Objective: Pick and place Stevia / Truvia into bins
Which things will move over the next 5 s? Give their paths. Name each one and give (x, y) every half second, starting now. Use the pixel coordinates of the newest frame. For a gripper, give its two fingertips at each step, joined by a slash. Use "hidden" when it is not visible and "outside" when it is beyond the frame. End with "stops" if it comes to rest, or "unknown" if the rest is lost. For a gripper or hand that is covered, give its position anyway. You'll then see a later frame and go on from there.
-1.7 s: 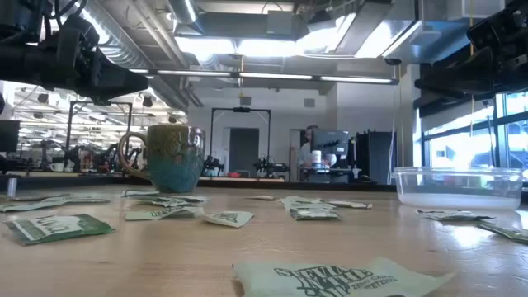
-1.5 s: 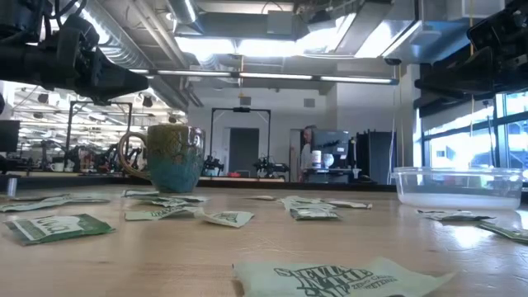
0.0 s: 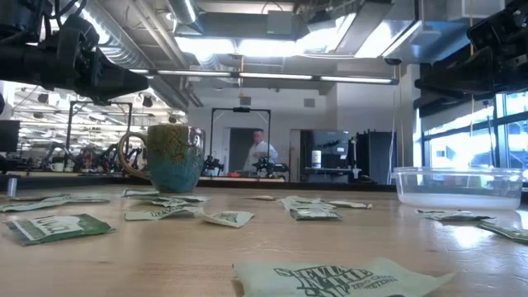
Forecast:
light green Stevia packet: (455, 215) (455, 215) (455, 215) (455, 215) (455, 215) (455, 215) (451, 214) (447, 183) (440, 127) (435, 124) (435, 154)
robot's right gripper: (422, 81)/(415, 84) (422, 75)/(414, 79) (420, 23)/(413, 28) outside (451, 123)/(425, 128) (445, 209)/(424, 205) (439, 217)/(430, 214) (437, 206)/(435, 206) (420, 110)/(418, 110) (425, 120)/(424, 119) (435, 157)/(434, 156)

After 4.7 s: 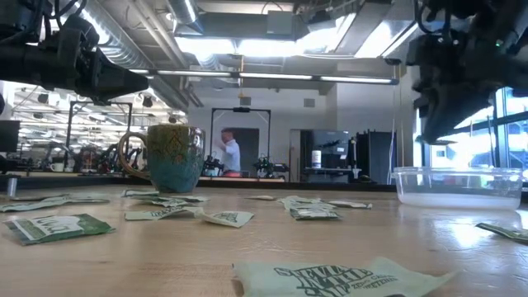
light green Stevia packet: (435, 141) (435, 162) (435, 184) (436, 200) stops
dark green Truvia packet: (509, 233) (509, 233) (509, 233) (509, 233) (509, 233) (510, 232) (512, 231) (514, 229) (474, 160) (444, 129) (447, 172)
robot's right gripper: (428, 141)/(427, 141) (436, 161)/(435, 160) (434, 158)/(432, 157) (420, 110)/(412, 114) (475, 78)/(450, 87) outside/(512, 193) outside/(510, 243) outside/(526, 239) (465, 116)/(462, 116) (434, 121)/(433, 121) (446, 171)/(446, 171)

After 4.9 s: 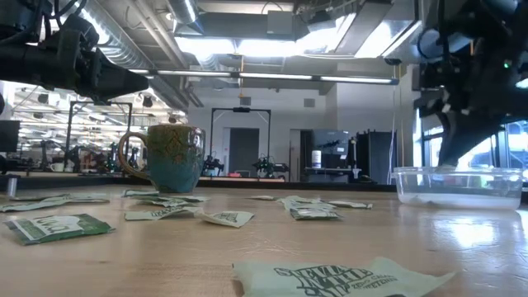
dark green Truvia packet: (446, 170) (449, 182) (448, 199) stops
pale green sweetener packet: (348, 205) (348, 205) (348, 205) (348, 205) (346, 204) (348, 196) (358, 176) (395, 131) (440, 160) (448, 194) (446, 195)
robot's left gripper: (148, 86)/(147, 82) (148, 86)/(147, 82) (148, 86)/(147, 82) (148, 86)/(147, 82) (148, 86)/(147, 82) (148, 86)/(147, 82) (148, 86)/(147, 82) (148, 86)/(147, 82) (148, 86)/(147, 82) (148, 86)/(147, 82) (145, 36)/(140, 28)
robot's right gripper: (443, 167)/(442, 166) (441, 163)/(436, 161) (383, 103)/(377, 104) (355, 157)/(349, 153) (355, 194)/(348, 191) (356, 207)/(351, 205) (359, 198)/(358, 197) (407, 132)/(405, 133) (454, 171)/(452, 171) (449, 165)/(443, 165) (404, 120)/(397, 125)

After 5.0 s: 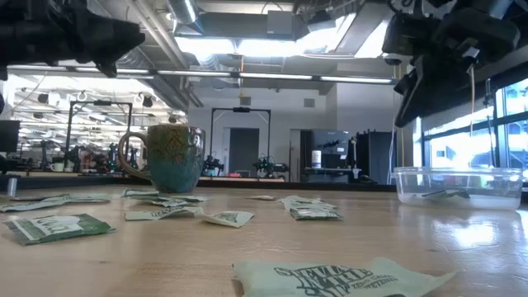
light green Stevia packet: (31, 205) (31, 205) (31, 205) (31, 205) (31, 205) (31, 205) (25, 205) (2, 208) stops
robot's left gripper: (145, 36)/(140, 28) (160, 35)/(148, 24) (87, 122)/(81, 116) outside outside outside outside outside outside outside outside
robot's right gripper: (404, 120)/(397, 125) (388, 107)/(383, 114) (389, 108)/(383, 113) (379, 101)/(372, 106) (375, 97)/(369, 102) (374, 96)/(367, 100) (374, 96)/(367, 100) (374, 96)/(367, 100) (373, 94)/(365, 98) (371, 93)/(364, 96) (359, 77)/(354, 84)

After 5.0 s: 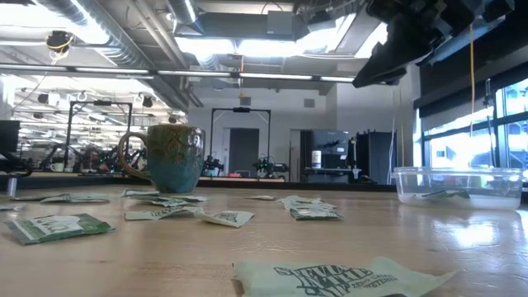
light green Stevia packet: (2, 208) (2, 208) (2, 208) (2, 208) (2, 208) (2, 208) (2, 208) (3, 208) (5, 209) (9, 199) (12, 183)
robot's left gripper: outside outside outside (11, 131)/(8, 136) outside outside outside outside outside outside outside
robot's right gripper: (359, 77)/(354, 84) (359, 77)/(354, 84) (360, 78)/(354, 84) (365, 85)/(359, 90) (365, 85)/(358, 90) (365, 85)/(359, 90) (365, 85)/(359, 90) (367, 87)/(361, 92) stops

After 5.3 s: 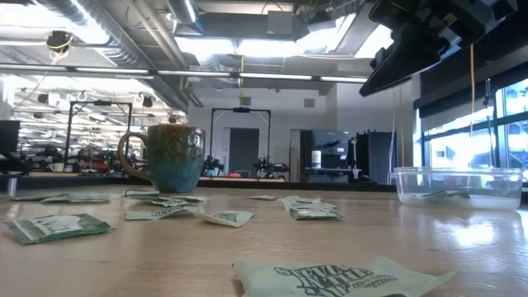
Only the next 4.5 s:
light green Stevia packet: (40, 197) (40, 197) (40, 197) (40, 197) (40, 197) (40, 197) (39, 197) (37, 196) (35, 196) (34, 187)
robot's left gripper: outside outside outside outside (27, 115)/(25, 118) (88, 72)/(90, 73) (54, 134)/(58, 132) (62, 172)/(65, 169) (28, 204)/(28, 206) (31, 191)/(30, 192)

